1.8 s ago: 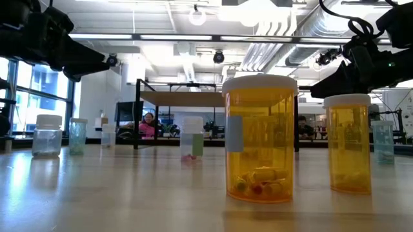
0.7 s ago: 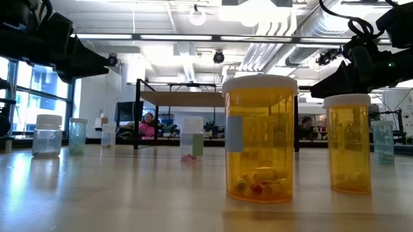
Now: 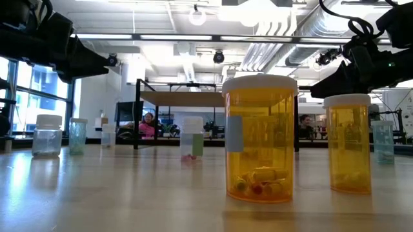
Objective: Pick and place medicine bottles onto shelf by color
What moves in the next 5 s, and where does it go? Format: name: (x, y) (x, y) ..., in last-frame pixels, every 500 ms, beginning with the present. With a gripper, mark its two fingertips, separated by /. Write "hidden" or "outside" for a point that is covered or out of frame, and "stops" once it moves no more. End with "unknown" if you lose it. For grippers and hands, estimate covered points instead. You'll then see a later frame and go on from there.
robot's left gripper: (109, 70)/(112, 65) (112, 62)/(112, 53) (109, 24)/(107, 12) (111, 51)/(106, 42) (122, 60)/(119, 52) (93, 77)/(87, 70) (86, 94)/(85, 89) (79, 111)/(87, 109) (81, 119)/(90, 118) (80, 124)/(88, 125) (81, 124)/(85, 125)

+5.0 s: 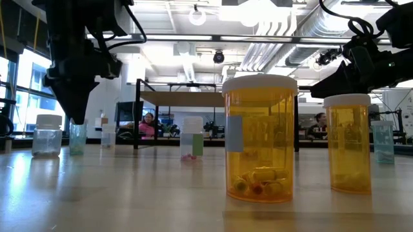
small teal pill bottle: (77, 137) (117, 98) (146, 73) (158, 70) (164, 72) (165, 79) (166, 86) (166, 81) (166, 82) stops
robot's left gripper: (81, 124)/(85, 125) (111, 99)/(115, 97) (151, 50)/(155, 47) (156, 49)/(161, 47) (162, 78)/(167, 77) (163, 80)/(168, 79) (161, 80)/(166, 79) (162, 70)/(166, 69) (161, 76)/(165, 75) stops

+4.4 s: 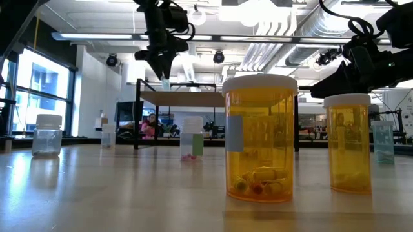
robot's left gripper: (159, 76)/(164, 75) (159, 78)/(164, 78) (160, 78)/(166, 77) (160, 78)/(166, 77) (162, 78)/(168, 77) (163, 78)/(170, 76) (168, 63)/(174, 61) (165, 61)/(169, 59) (168, 51)/(171, 46) (184, 47)/(185, 38) outside

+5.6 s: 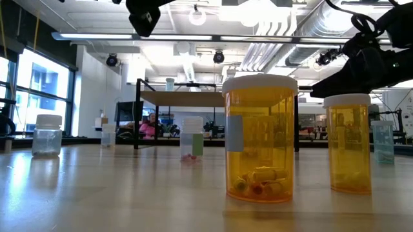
robot's left gripper: (183, 0)/outside (169, 26)/(167, 14) (150, 55)/(149, 46) (145, 56)/(144, 46) stops
robot's right gripper: (312, 90)/(310, 96) (316, 90)/(309, 98) (313, 88)/(309, 96) (307, 33)/(305, 52) (302, 11)/(301, 32) outside/(276, 3) (265, 12)/(257, 40) (250, 64)/(254, 81) (246, 99)/(247, 103) (247, 122)/(248, 123) (245, 130)/(246, 130)

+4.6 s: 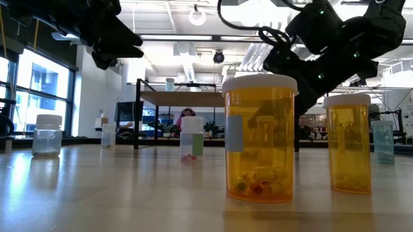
small amber pill bottle: (257, 137) (257, 137) (257, 137) (257, 137) (257, 137) (243, 65) (267, 36) (265, 61) hidden hidden hidden
robot's right gripper: (247, 126)/(248, 126) (245, 130)/(246, 130) (245, 130)/(246, 130) (245, 130)/(246, 130) (245, 128)/(246, 128) (242, 57)/(246, 62) (263, 33)/(271, 36) (259, 59)/(268, 62) (254, 84)/(263, 85) (255, 87)/(264, 88) (254, 88)/(265, 89)

